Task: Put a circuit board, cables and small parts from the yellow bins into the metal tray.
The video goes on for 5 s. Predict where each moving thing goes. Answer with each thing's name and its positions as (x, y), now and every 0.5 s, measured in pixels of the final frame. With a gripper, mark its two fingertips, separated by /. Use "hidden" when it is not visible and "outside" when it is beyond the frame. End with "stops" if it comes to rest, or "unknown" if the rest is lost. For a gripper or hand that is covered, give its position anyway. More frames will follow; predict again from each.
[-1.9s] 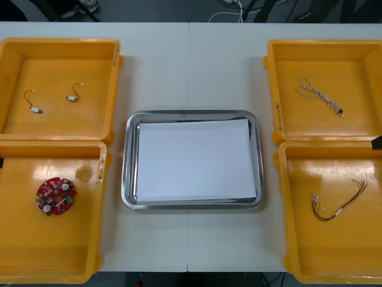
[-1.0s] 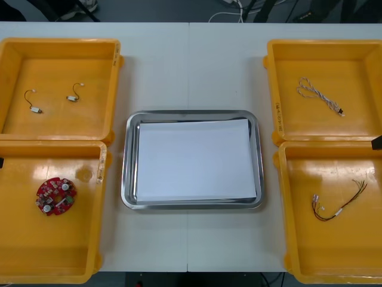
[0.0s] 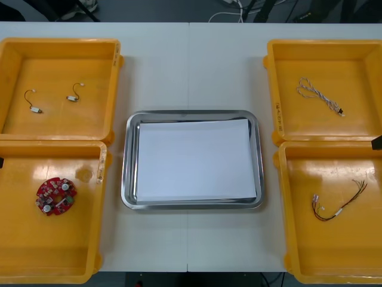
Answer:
robot's left gripper: (2, 164)/outside (2, 164)/outside (2, 164)/outside (2, 164)/outside (2, 164)/outside (2, 164)/outside (8, 167)/outside (23, 171)/outside (33, 170)/(9, 177) (43, 171)/(22, 184) (62, 177)/(41, 189)
robot's right gripper: (373, 147)/outside (373, 147)/outside (373, 147)/outside (373, 147)/outside (373, 147)/outside (373, 147)/outside (373, 147)/outside (375, 145)/outside (380, 148)/outside (368, 168)/outside (363, 194)/outside

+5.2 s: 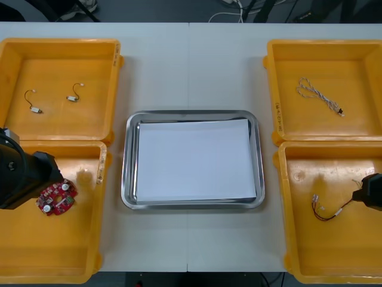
round red circuit board: (56, 196) (56, 196) (56, 196) (56, 196) (56, 196) (56, 195) (56, 195) (47, 198) (32, 202) (34, 176) (48, 154)
multicoloured wire harness: (338, 204) (338, 204) (338, 204) (338, 204) (338, 204) (338, 204) (338, 204) (342, 200) (348, 195) (365, 182) (374, 175)
robot's left gripper: (62, 179)/(42, 192) (65, 183)/(47, 196) (71, 181)/(54, 194) (77, 187)/(59, 200) (78, 193)/(60, 206) (75, 197)/(67, 202) (72, 198)/(70, 199) (69, 201)/(67, 202) (48, 206)/(45, 207) (47, 179)/(45, 180) (50, 156)/(48, 157)
robot's right gripper: (355, 197)/(376, 204) (349, 202)/(369, 215) (350, 201)/(366, 219) (342, 202)/(355, 221) (331, 206)/(344, 224) (330, 208)/(343, 226) (336, 215)/(336, 215) (335, 213)/(336, 213) (347, 203)/(347, 203) (369, 191)/(370, 191) outside

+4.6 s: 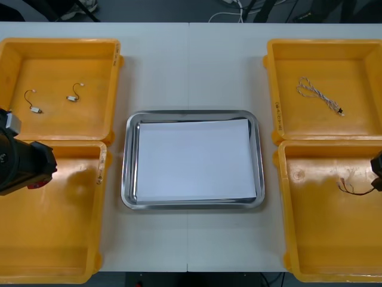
round red circuit board: (35, 169) (52, 150) (71, 135) (101, 140) (121, 154) hidden hidden hidden hidden hidden hidden
multicoloured wire harness: (369, 179) (375, 173) (380, 161) (378, 129) (367, 129) (344, 131) (327, 135) (312, 138) (303, 139) (295, 138) (286, 140)
robot's left gripper: (49, 175)/(47, 176) (52, 152)/(49, 153) (82, 147)/(79, 147) (112, 152)/(109, 151) (134, 168)/(132, 168) (141, 183)/(139, 183) (155, 186)/(153, 186) (160, 190)/(157, 190) (160, 189)/(157, 189) (169, 191)/(151, 186) (165, 193)/(147, 187)
robot's right gripper: (373, 187)/(374, 187) outside outside outside outside (354, 131)/(354, 130) (338, 135)/(338, 134) (323, 138)/(323, 138) (316, 137)/(316, 136) (306, 138)/(306, 137) (302, 139)/(302, 139)

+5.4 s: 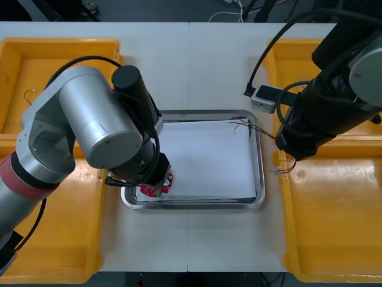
multicoloured wire harness: (269, 143) (251, 156) (232, 169) (228, 173) (224, 177) (222, 179) stops
robot's left gripper: (159, 179)/(139, 174) (138, 149)/(117, 148) (93, 133)/(71, 136) (60, 127)/(38, 127) (27, 128)/(4, 127) (21, 119)/outside (29, 105)/(8, 104) (29, 103)/(10, 104) (35, 110)/(16, 111) (40, 108)/(22, 109) (45, 106)/(27, 107)
robot's right gripper: (280, 144)/(280, 143) (256, 155)/(256, 154) (243, 163)/(243, 163) (230, 172)/(230, 171) (230, 172)/(230, 172) (228, 176)/(228, 175) (229, 184)/(226, 166) (237, 179)/(234, 159) (246, 152)/(246, 131) (267, 120)/(274, 101) (308, 94)/(326, 84)

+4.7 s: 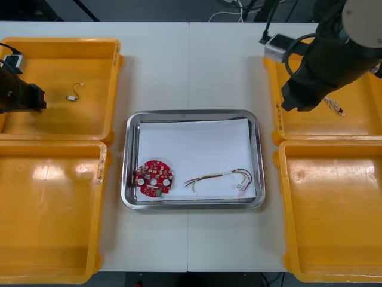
small motor with wire: (33, 104) hidden hidden (47, 101) (40, 100) (32, 98) (26, 89) (58, 87) (112, 102) (136, 115) (150, 126)
robot's left gripper: (43, 106)/(25, 107) (46, 108)/(28, 108) (47, 109)/(30, 110) (41, 110)/(37, 110) (41, 115)/(36, 115) (22, 109)/(17, 108) (8, 100)/(2, 100) (45, 96)/(39, 96) (108, 112)/(103, 112) (133, 131)/(128, 131) (144, 132)/(139, 132)
robot's right gripper: (283, 108)/(295, 93) (320, 89)/(339, 82) (339, 89)/(360, 86) (350, 91)/(371, 91) (355, 87)/(375, 89) (357, 87)/(377, 91) (354, 87)/(373, 88) (354, 89)/(372, 86) (345, 87)/(361, 80) (330, 89)/(345, 82) (326, 96)/(341, 89)

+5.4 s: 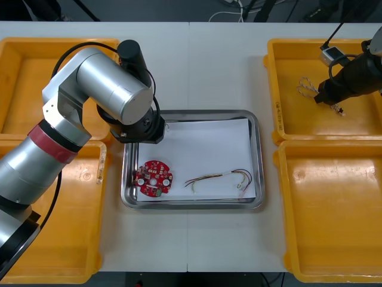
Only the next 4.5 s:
twisted white cable: (319, 96) (319, 96) (320, 96) (328, 93) (338, 87) (349, 81) (339, 80) (305, 88) (261, 105) (233, 121)
robot's left gripper: (148, 137)/(144, 137) (158, 136)/(140, 136) (159, 136)/(141, 135) (155, 127)/(136, 126) (134, 112)/(114, 114) (105, 98)/(85, 97) (85, 94)/(66, 92) (83, 91)/(64, 90) (79, 92)/(61, 91) (79, 93)/(61, 92)
robot's right gripper: (316, 100)/(330, 94) (317, 100)/(331, 93) (315, 100)/(327, 95) (322, 96)/(322, 96) (331, 90)/(332, 90) (346, 80)/(346, 80) (356, 71)/(356, 70) (305, 74)/(305, 74) (264, 103)/(264, 103) (226, 116)/(226, 116)

